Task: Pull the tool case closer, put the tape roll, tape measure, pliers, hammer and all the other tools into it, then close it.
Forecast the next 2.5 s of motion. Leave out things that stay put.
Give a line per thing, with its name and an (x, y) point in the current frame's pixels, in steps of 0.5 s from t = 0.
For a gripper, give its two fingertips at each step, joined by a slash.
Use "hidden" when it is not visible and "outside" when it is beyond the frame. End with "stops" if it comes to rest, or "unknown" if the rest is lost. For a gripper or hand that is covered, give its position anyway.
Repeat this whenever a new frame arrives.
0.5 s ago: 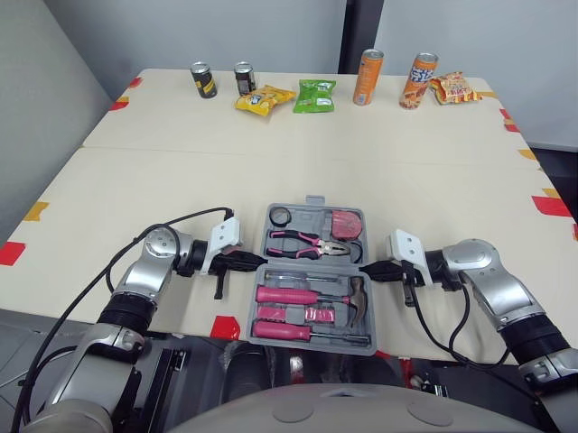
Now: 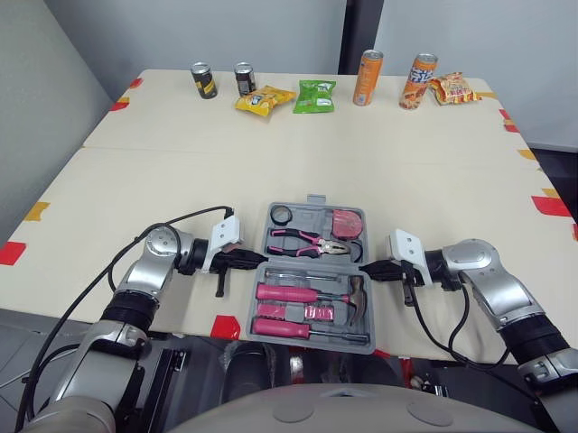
grey plastic tool case: (312, 276) (312, 273) (313, 273) (313, 278) (313, 285) (312, 292)
left gripper: (269, 259)/(266, 262) (264, 255)/(262, 258) (271, 288)/(269, 291) (262, 310)/(259, 313) (237, 307)/(236, 311) (213, 305)/(212, 309)
right gripper: (359, 268)/(363, 272) (384, 243)/(383, 254) (382, 225)/(374, 237) (371, 224)/(367, 237) (368, 233)/(374, 248) (365, 241)/(381, 260)

